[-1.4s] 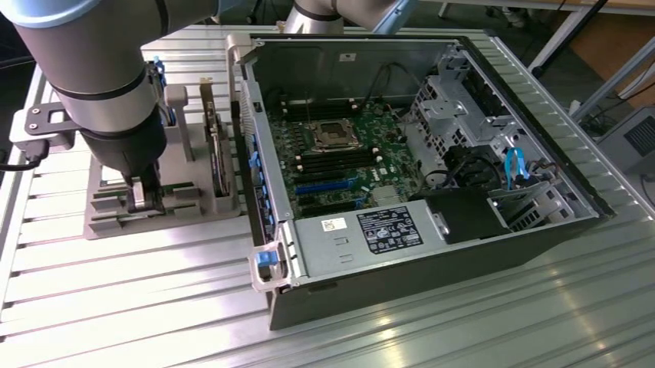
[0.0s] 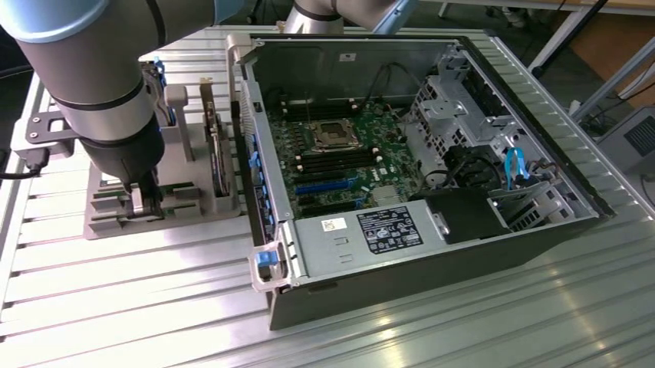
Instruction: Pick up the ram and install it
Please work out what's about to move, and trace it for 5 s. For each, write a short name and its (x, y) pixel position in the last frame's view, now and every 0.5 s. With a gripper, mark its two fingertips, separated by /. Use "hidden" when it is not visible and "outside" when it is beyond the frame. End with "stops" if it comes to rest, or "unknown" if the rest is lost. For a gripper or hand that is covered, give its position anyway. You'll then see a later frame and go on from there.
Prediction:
robot gripper: (150, 219)/(152, 204) (150, 219)/(152, 205) (150, 220)/(152, 205) (150, 218)/(151, 206) (150, 215)/(151, 208) (150, 214)/(150, 209) (150, 214)/(150, 209) (150, 212)/(150, 208) (149, 210)/(149, 206) (147, 208)/(147, 203) (146, 204)/(146, 200)

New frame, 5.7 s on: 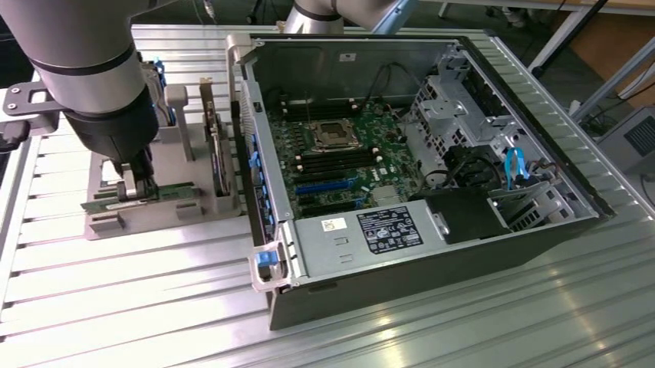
green RAM stick: (138, 199) (137, 197) (136, 195) (134, 193) (133, 191) (131, 189) (130, 187) (128, 185) (127, 182) (126, 180) (124, 177)
robot gripper: (144, 200)/(144, 196) (143, 198)/(143, 194) (142, 195)/(142, 191) (141, 193)/(141, 189) (141, 191)/(141, 187) (140, 189)/(140, 185) (139, 186)/(139, 182) (138, 183)/(138, 179) (137, 181)/(137, 177) stops

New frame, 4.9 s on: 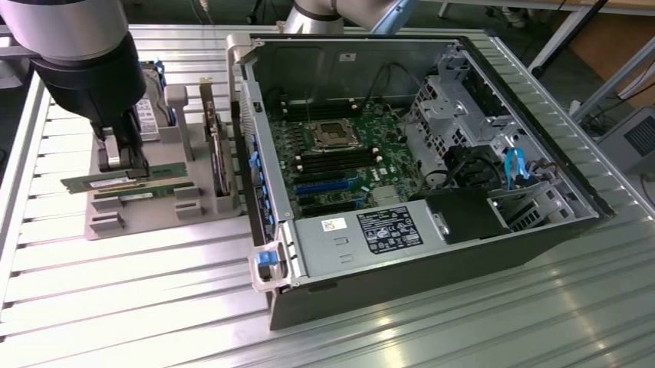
green RAM stick: (125, 178) (123, 176) (123, 173) (121, 171) (120, 169) (119, 167) (117, 165) (115, 162) (114, 159) (112, 156) (111, 153)
robot gripper: (136, 177)/(136, 173) (135, 175)/(135, 170) (134, 172)/(134, 168) (133, 170)/(133, 166) (133, 168)/(133, 164) (132, 166)/(132, 162) (131, 163)/(131, 159) (129, 160)/(129, 156) (127, 157)/(127, 153) (126, 154)/(126, 150) (125, 151)/(125, 147)

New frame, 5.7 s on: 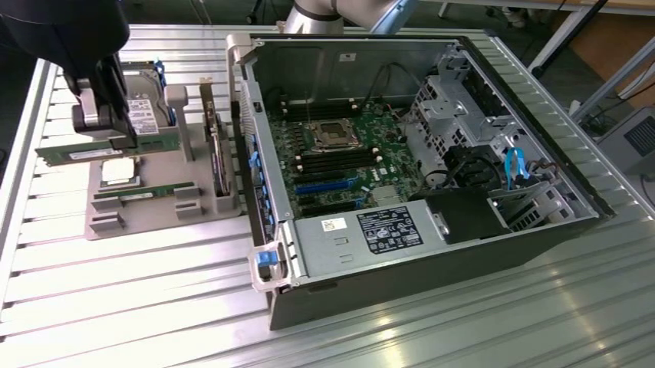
green RAM stick: (108, 149) (106, 145) (103, 140) (101, 135) (98, 130) (95, 125) (97, 122) (104, 122) (114, 121) (125, 121) (134, 120)
robot gripper: (123, 147)/(123, 143) (121, 142)/(121, 138) (119, 137)/(119, 133) (116, 132)/(116, 128) (114, 127)/(114, 123) (112, 122)/(112, 118) (113, 119)/(113, 115) (120, 119)/(120, 115) (131, 118)/(131, 114) (142, 118)/(142, 114) (152, 117)/(152, 113)

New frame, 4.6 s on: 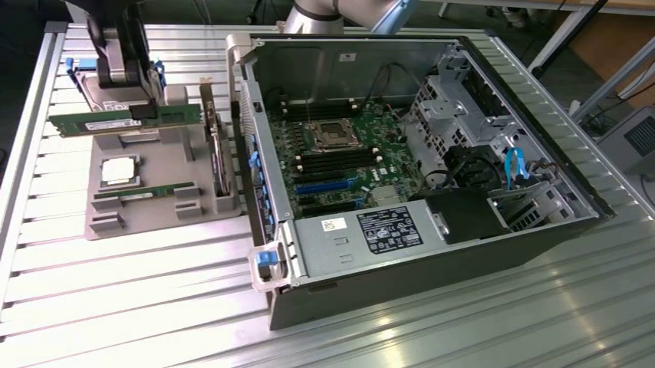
green RAM stick: (127, 121) (136, 120) (145, 119) (152, 119) (157, 119) (163, 118) (167, 118) (171, 118) (175, 117) (179, 117) (183, 117)
robot gripper: (144, 118)/(144, 113) (154, 117)/(154, 113) (163, 116)/(163, 112) (170, 116)/(170, 111) (175, 115)/(175, 111) (180, 114)/(180, 110) (184, 114)/(184, 110) (188, 114)/(188, 110) (192, 114)/(192, 110) (196, 114)/(196, 110) (201, 113)/(201, 109)

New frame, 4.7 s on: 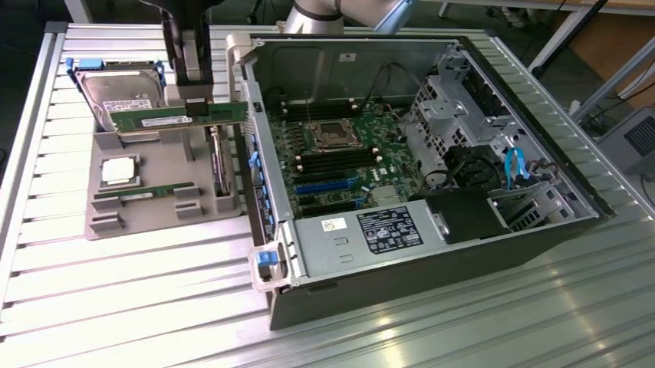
green RAM stick: (180, 117) (185, 117) (191, 116) (195, 116) (198, 116) (203, 116) (207, 115) (212, 114) (218, 114) (224, 114) (228, 113)
robot gripper: (198, 113)/(198, 109) (203, 113)/(203, 109) (208, 113)/(208, 109) (213, 112)/(213, 108) (217, 112)/(217, 108) (220, 112)/(220, 108) (225, 112)/(225, 108) (230, 111)/(230, 107) (236, 111)/(236, 107) (243, 111)/(243, 107) (247, 110)/(247, 106)

